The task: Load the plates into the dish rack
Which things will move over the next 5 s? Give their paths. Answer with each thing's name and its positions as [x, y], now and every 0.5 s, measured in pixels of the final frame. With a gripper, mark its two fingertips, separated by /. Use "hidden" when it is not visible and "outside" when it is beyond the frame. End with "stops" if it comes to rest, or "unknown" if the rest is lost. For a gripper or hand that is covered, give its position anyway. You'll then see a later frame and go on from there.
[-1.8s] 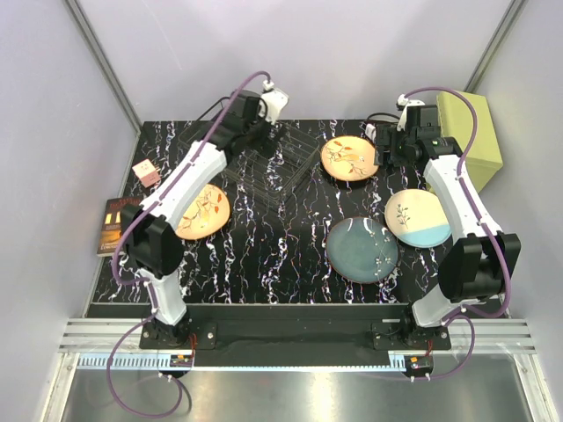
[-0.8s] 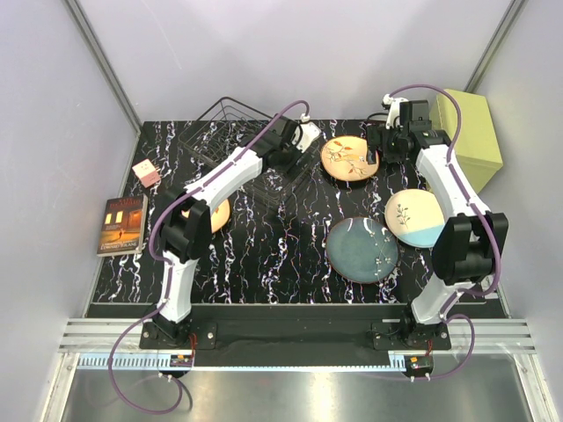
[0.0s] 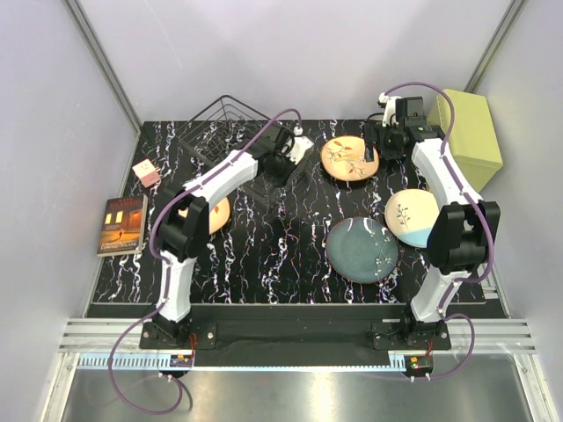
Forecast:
black wire dish rack: [246, 151] [266, 158] [285, 163] [282, 160] [278, 156] [281, 156] stops
robot's left gripper: [284, 184]/[284, 184] [281, 198]/[282, 199] [277, 207]/[277, 208] [269, 189]/[270, 193] [247, 175]/[257, 200] [215, 147]/[245, 162] [179, 207]/[204, 199] [175, 213]/[196, 205] [271, 231]/[287, 231] [316, 245]/[331, 240] [331, 239]/[341, 235]
robot's right gripper: [365, 156]/[393, 152] [363, 163]/[390, 159] [363, 173]/[390, 169] [363, 172]/[390, 168] [362, 172]/[389, 169] [352, 183]/[376, 179] [353, 191]/[377, 188] [356, 197]/[381, 195] [377, 213]/[404, 218] [383, 215]/[411, 220] [385, 215]/[414, 219]

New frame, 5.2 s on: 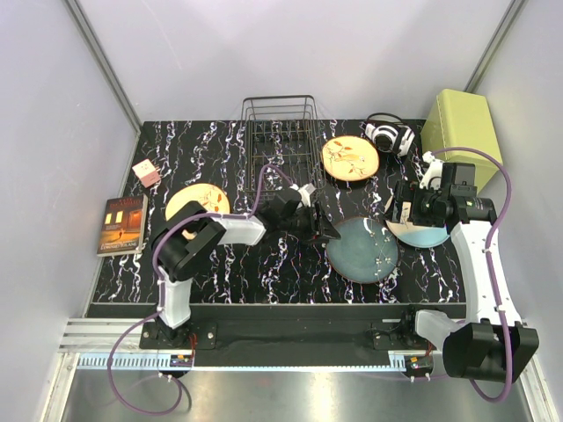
dark teal plate: [362, 250] [362, 250] [361, 251] [320, 251] [304, 251] [310, 251] [313, 247] [318, 228] [318, 112] [307, 93] [309, 90]
robot's left gripper: [328, 240]/[339, 236] [322, 250]/[336, 245] [332, 253]/[334, 252] [289, 252]/[290, 252] [276, 253]/[277, 253] [284, 250]/[284, 249] [284, 247]/[285, 246] [263, 215]/[270, 220] [212, 194]/[228, 196] [199, 198]/[215, 199] [202, 203]/[218, 203]
robot's right gripper: [385, 215]/[413, 219] [384, 217]/[412, 220] [383, 218]/[412, 221] [363, 224]/[382, 227] [336, 234]/[350, 240] [325, 239]/[333, 245] [332, 244]/[332, 244] [342, 232]/[342, 232] [339, 116]/[340, 116] [313, 98]/[313, 98] [318, 91]/[318, 91]

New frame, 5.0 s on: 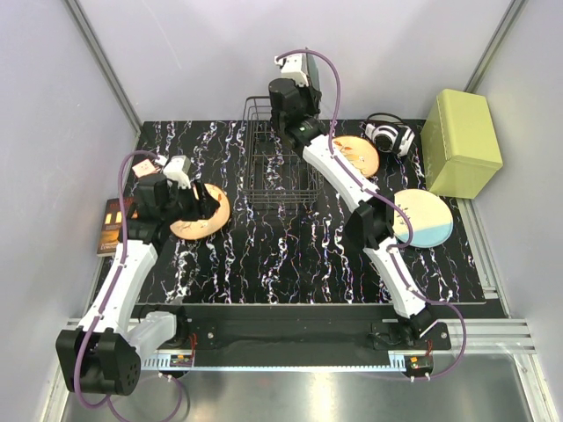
dark teal plate: [310, 90] [307, 104] [303, 116] [303, 124] stops
peach bird-pattern plate: [198, 211] [198, 211] [198, 211] [198, 211] [198, 211] [198, 211] [204, 215] [217, 224] [243, 237] [278, 255] [278, 254]
robot's left gripper: [203, 203]/[218, 203] [203, 205]/[219, 205] [204, 207]/[219, 206] [200, 208]/[221, 207] [187, 201]/[212, 200] [173, 176]/[194, 176] [165, 195]/[184, 196] [184, 208]/[192, 209] [212, 234]/[214, 233] [249, 254]/[250, 254] [251, 253]/[251, 253]
robot's right gripper: [318, 92]/[318, 92] [314, 109]/[314, 109] [309, 120]/[309, 120] [302, 124]/[309, 124] [305, 124]/[326, 122] [291, 164]/[321, 156] [286, 163]/[311, 157] [294, 186]/[319, 181] [308, 224]/[330, 233] [293, 235]/[303, 246] [293, 247]/[297, 251]

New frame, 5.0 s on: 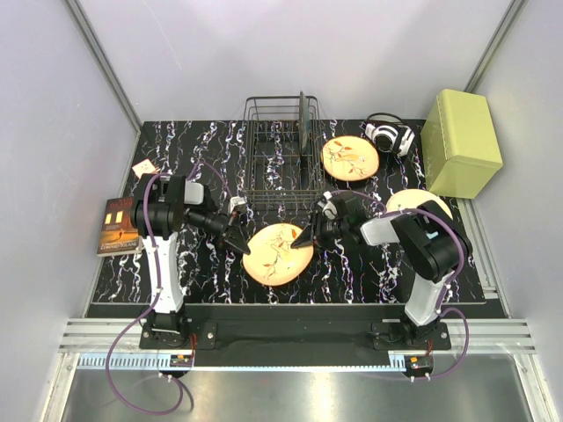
peach bird-pattern plate: [278, 254] [286, 248] [276, 154] hidden [277, 107] [294, 103] [296, 111] [295, 120] [299, 125] stops
robot's left gripper: [251, 253]/[251, 253] [242, 239]/[248, 233] [200, 212]/[219, 215] [139, 187]/[170, 181] [127, 192]/[157, 181] [135, 196]/[166, 185] [139, 199]/[169, 189] [141, 201]/[171, 191] [142, 202]/[172, 192] [179, 204]/[207, 196] [217, 215]/[241, 209]
robot's right gripper: [293, 247]/[297, 251] [304, 246]/[305, 246] [295, 153]/[296, 153] [282, 104]/[284, 103] [282, 99]/[283, 99] [299, 100]/[301, 100] [302, 108]/[303, 108] [296, 118]/[299, 117] [291, 107]/[300, 104] [323, 129]/[352, 112] [404, 237]/[425, 219]

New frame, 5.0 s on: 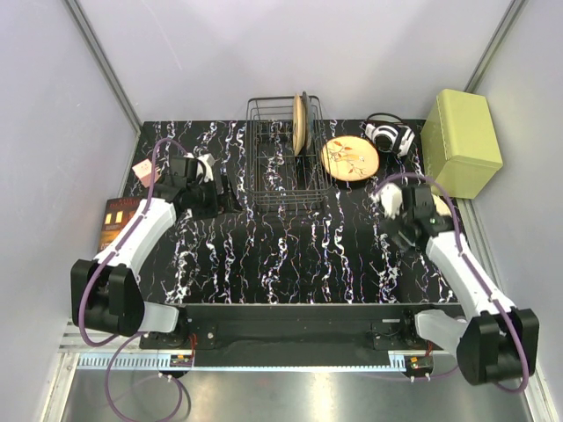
cream and light blue plate: [419, 218] [419, 218] [419, 218] [393, 236] [367, 252] [342, 263] [337, 265] [337, 265] [338, 265] [339, 265] [348, 266]
robot's left gripper: [217, 215]/[241, 209] [215, 220]/[238, 213] [211, 218]/[234, 209] [206, 226]/[229, 216] [188, 233]/[209, 218] [191, 248]/[211, 231] [231, 261]/[250, 251] [258, 265]/[276, 259] [282, 257]/[299, 251] [299, 263]/[307, 260] [313, 264]/[314, 264]
robot's right gripper: [404, 237]/[425, 219] [404, 229]/[404, 229] [394, 231]/[394, 231] [370, 251]/[370, 251] [335, 266]/[335, 266] [283, 272]/[283, 270] [341, 226]/[357, 223] [366, 237]/[378, 249] [372, 216]/[380, 220] [380, 252]/[385, 254] [377, 260]/[382, 264]

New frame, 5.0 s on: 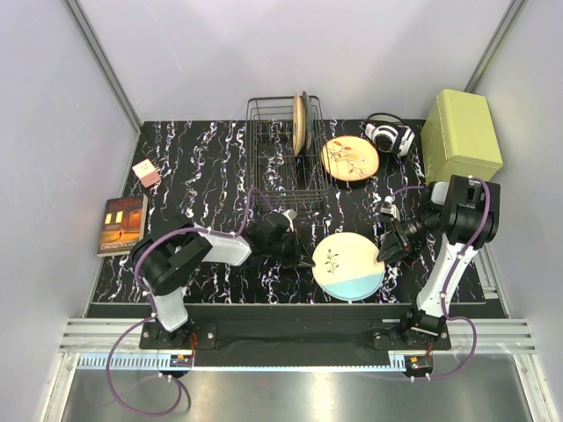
cream and light blue plate: [348, 266] [357, 262] [361, 253] [365, 197] [315, 128] [275, 105] [272, 97] [269, 106] [283, 107] [285, 104] [281, 95]
robot's left gripper: [314, 264]/[314, 264] [324, 263]/[324, 263] [321, 262]/[327, 261] [261, 208]/[274, 210] [218, 180]/[234, 182] [198, 192]/[214, 193] [194, 202]/[210, 202] [186, 209]/[213, 207] [183, 213]/[210, 208] stops
robot's right gripper: [377, 260]/[382, 264] [377, 256]/[381, 259] [378, 251]/[379, 251] [394, 180]/[396, 179] [346, 104]/[350, 102] [287, 108]/[291, 107] [267, 103]/[271, 102] [271, 112]/[275, 112] [290, 113]/[293, 112] [289, 111]/[293, 110] [286, 107]/[289, 107]

